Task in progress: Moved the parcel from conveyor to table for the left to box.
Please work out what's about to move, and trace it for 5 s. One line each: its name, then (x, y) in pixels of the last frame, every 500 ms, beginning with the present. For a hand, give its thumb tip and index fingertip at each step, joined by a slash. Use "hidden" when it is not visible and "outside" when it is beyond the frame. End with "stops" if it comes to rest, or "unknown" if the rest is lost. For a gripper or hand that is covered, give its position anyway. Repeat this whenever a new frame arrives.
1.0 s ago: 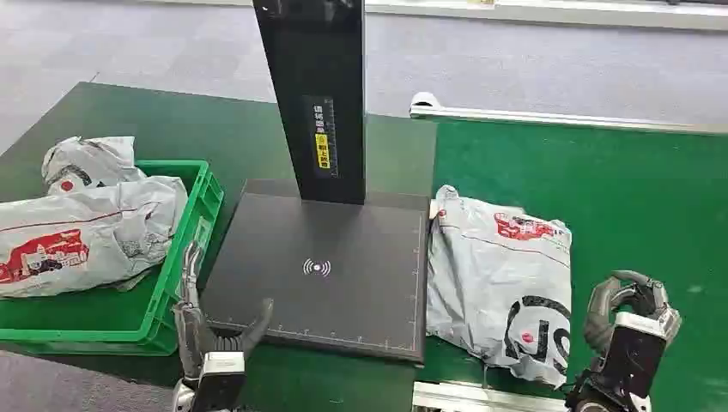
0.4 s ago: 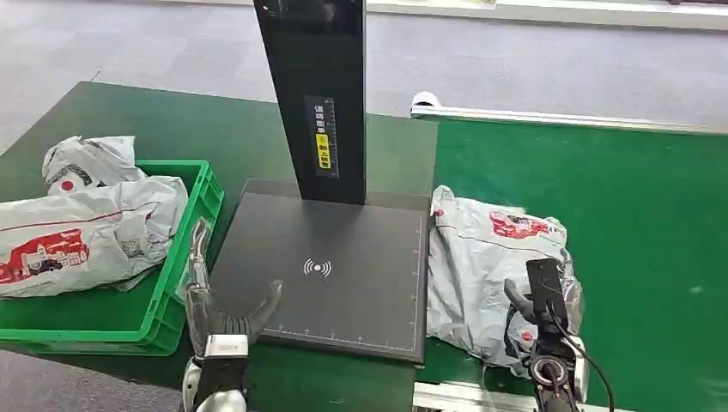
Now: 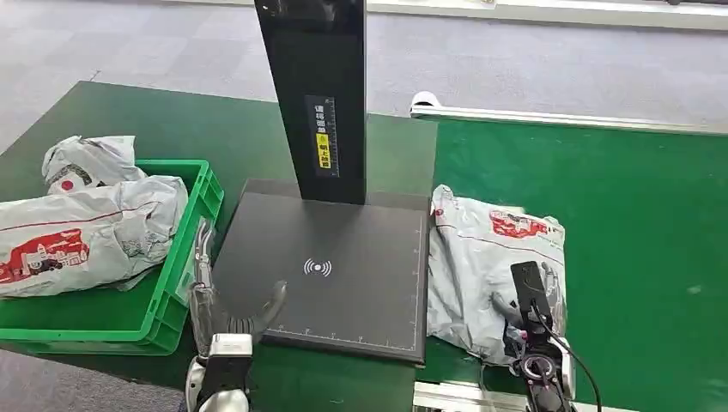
white SF plastic parcel: (496, 280) (490, 278) (486, 278) (492, 278) (490, 275) (460, 271) (429, 267) (394, 266) (354, 270) (364, 283) (376, 287)
left robot hand: (281, 283)/(206, 220) (287, 283)/(214, 223) (289, 282)/(216, 222) (281, 284)/(207, 225) (270, 283)/(192, 224) (266, 278)/(185, 219) (262, 272)/(178, 214) (258, 269)/(173, 212) (256, 269)/(169, 213) (259, 274)/(176, 220) (333, 295)/(289, 224)
right robot hand: (496, 296)/(545, 264) (481, 304)/(524, 267) (479, 299)/(512, 266) (510, 284)/(536, 269) (522, 275)/(548, 263) (501, 266)/(523, 254) (480, 257)/(499, 244) (441, 258)/(454, 240) (373, 273)/(377, 244) (380, 263)/(424, 198) (515, 257)/(642, 201)

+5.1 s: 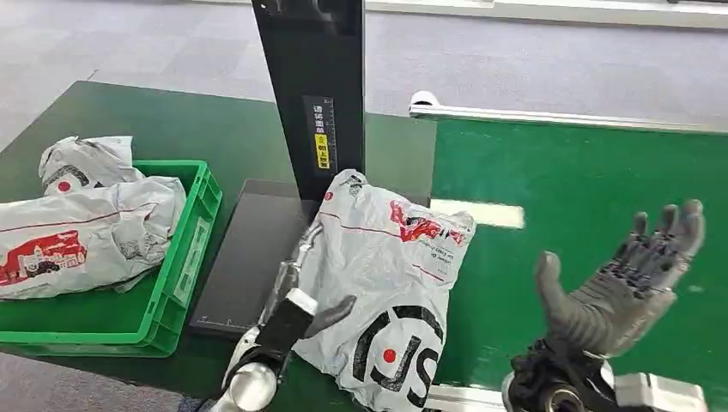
white SF plastic parcel: (379, 288) (396, 299) (408, 307) (380, 288) (270, 208) (190, 191) (85, 195) (67, 189) stops
left robot hand: (351, 299)/(317, 224) (394, 320)/(377, 264) (396, 310)/(378, 284) (354, 289)/(331, 265) (224, 234)/(190, 218) (148, 234)/(104, 219) (75, 209)/(16, 189) (66, 214)/(14, 197) (64, 216)/(11, 199) (64, 213)/(6, 198) (16, 202)/(1, 207)
right robot hand: (548, 256)/(694, 204) (586, 255)/(720, 204) (587, 239)/(720, 185) (588, 236)/(716, 187) (589, 250)/(714, 208) (585, 254)/(704, 215) (563, 252)/(664, 212) (548, 246)/(640, 208) (548, 247)/(639, 211) (549, 250)/(639, 215) (545, 251)/(633, 217)

